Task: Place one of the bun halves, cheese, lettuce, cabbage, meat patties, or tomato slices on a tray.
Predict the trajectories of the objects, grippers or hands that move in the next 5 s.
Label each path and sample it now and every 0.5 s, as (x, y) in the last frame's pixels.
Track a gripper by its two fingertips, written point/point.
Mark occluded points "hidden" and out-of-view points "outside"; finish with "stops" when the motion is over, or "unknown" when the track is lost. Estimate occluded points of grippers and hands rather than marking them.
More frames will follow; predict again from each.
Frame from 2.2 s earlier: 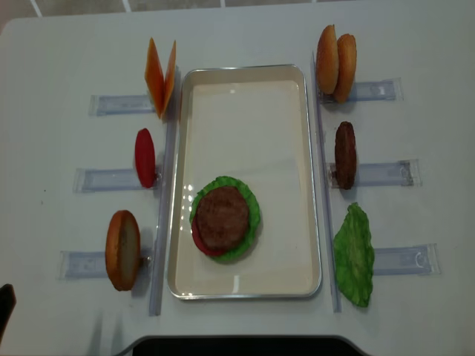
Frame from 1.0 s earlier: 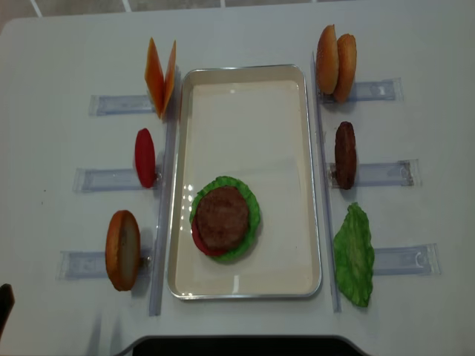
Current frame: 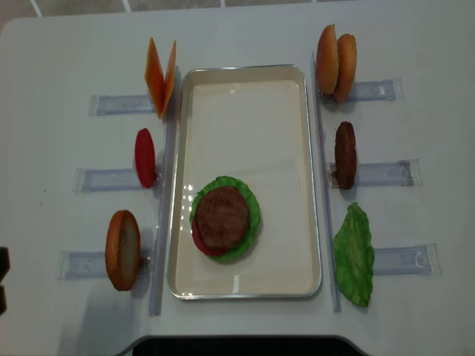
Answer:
orange cheese slice: (169, 78) (169, 78) (169, 78) (169, 78) (169, 78) (169, 78) (169, 78) (169, 78) (169, 78) (167, 79) (171, 59)
black robot gripper: (8, 266)/(4, 308) (38, 120)/(15, 125) (78, 40)/(51, 45) (114, 19)/(89, 23) (142, 34)/(117, 35) (164, 55)/(138, 53) (185, 75)/(158, 71) (186, 81)/(161, 77) (183, 84)/(161, 80) (172, 83)/(164, 80) (173, 59)/(167, 57)

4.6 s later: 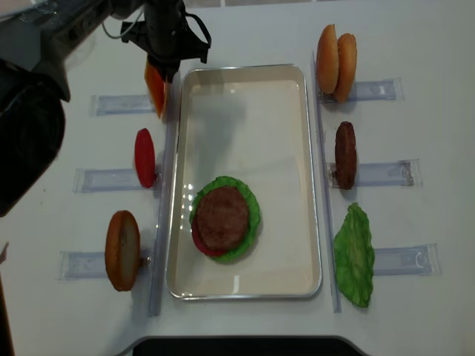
orange cheese slice: (166, 79) (172, 54) (161, 64) (131, 152) (185, 165) (230, 194) (222, 209) (215, 214) (211, 212) (206, 211) (206, 217)
black robot gripper: (170, 82)/(165, 80) (174, 53)/(168, 51) (161, 60)/(156, 59) (130, 150)/(125, 150) (184, 165)/(179, 169) (226, 194)/(221, 200) (218, 210)/(213, 215) (211, 215)/(206, 220) (212, 208)/(199, 218) (215, 200)/(190, 217) (217, 201)/(196, 215)

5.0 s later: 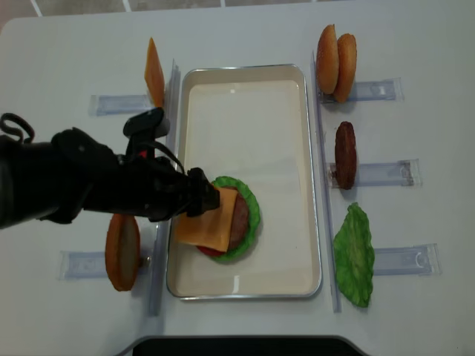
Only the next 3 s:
orange cheese slice: (206, 217) (218, 210) (215, 222) stops
black robot gripper: (219, 200)/(197, 214) (235, 170)/(211, 182) (219, 209)/(197, 214) (182, 157)/(151, 155) (109, 119)/(72, 116) (39, 133)/(5, 132) (29, 163)/(2, 162)

